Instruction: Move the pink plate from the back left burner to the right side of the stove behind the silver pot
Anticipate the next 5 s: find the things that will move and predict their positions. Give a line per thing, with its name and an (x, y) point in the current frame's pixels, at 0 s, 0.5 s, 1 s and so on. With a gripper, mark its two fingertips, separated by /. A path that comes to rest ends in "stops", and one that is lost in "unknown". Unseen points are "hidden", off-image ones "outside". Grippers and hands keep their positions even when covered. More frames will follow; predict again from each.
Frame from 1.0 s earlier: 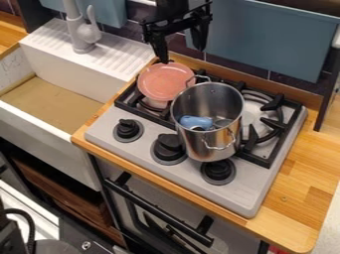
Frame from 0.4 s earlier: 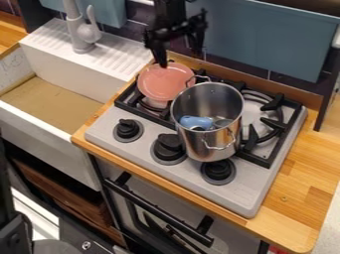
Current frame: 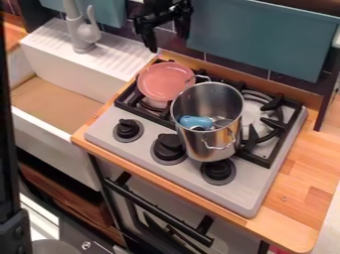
pink plate: (166, 81) (166, 81) (166, 81) (166, 81) (166, 81) (166, 81) (166, 81) (167, 81) (172, 80) (182, 79) (189, 82)
black robot gripper: (154, 52)/(184, 39) (142, 67)/(173, 55) (131, 83)/(162, 70) (128, 85)/(158, 74) (124, 87)/(155, 78) (132, 81)/(160, 73) (136, 78)/(164, 70) (134, 92)/(160, 84) (141, 89)/(160, 85) (151, 89)/(160, 86) (157, 86)/(163, 84)

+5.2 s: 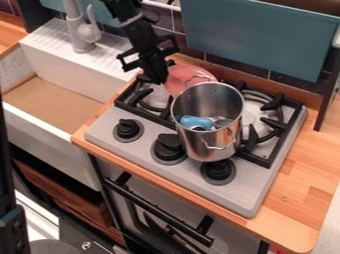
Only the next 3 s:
pink plate: (191, 83) (205, 84) (218, 88) (234, 93) (239, 94) stops
black robot gripper: (158, 84)/(164, 82) (172, 83)/(178, 81) (181, 89)/(188, 87) (195, 91)/(202, 88) (197, 86)/(213, 83) (195, 81)/(222, 77) (193, 77)/(228, 73)

